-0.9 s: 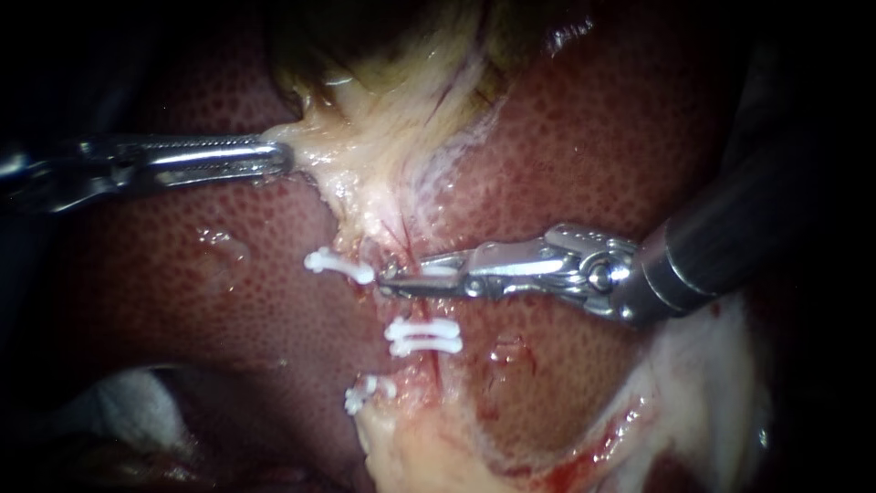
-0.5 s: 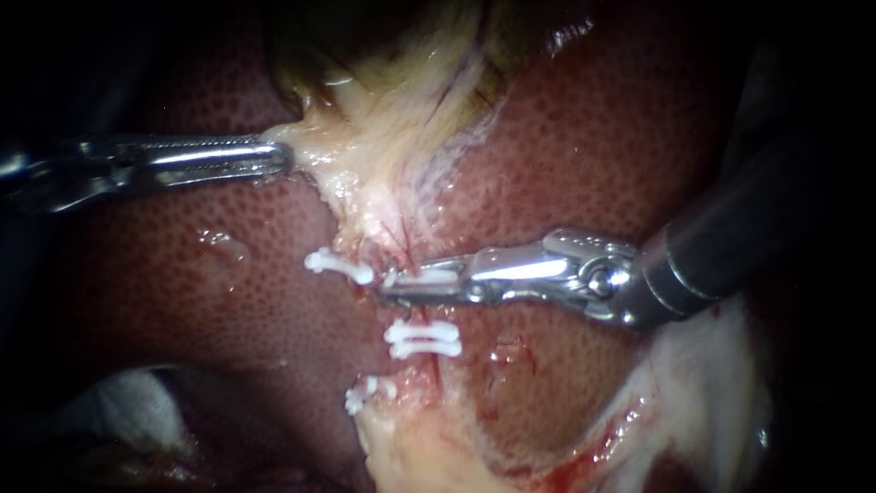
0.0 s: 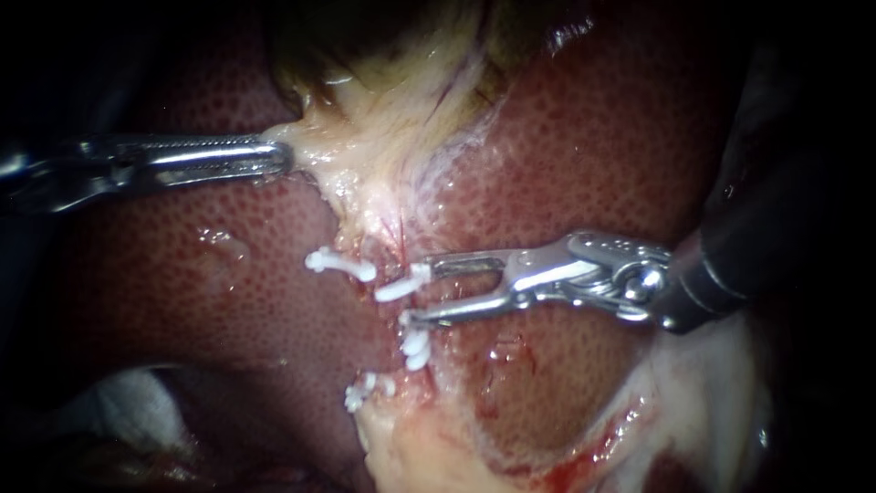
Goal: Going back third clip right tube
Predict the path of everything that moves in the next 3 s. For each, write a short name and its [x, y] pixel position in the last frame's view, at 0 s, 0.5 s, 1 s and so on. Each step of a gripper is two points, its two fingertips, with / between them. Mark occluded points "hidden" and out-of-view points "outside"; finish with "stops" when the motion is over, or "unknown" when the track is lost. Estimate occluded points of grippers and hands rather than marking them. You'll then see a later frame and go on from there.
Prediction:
right gripper: [416, 266]/[404, 319] [442, 263]/[426, 316] [427, 266]/[413, 322] [412, 269]/[399, 327] [421, 267]/[412, 328] [467, 256]/[463, 322] [512, 246]/[514, 316]

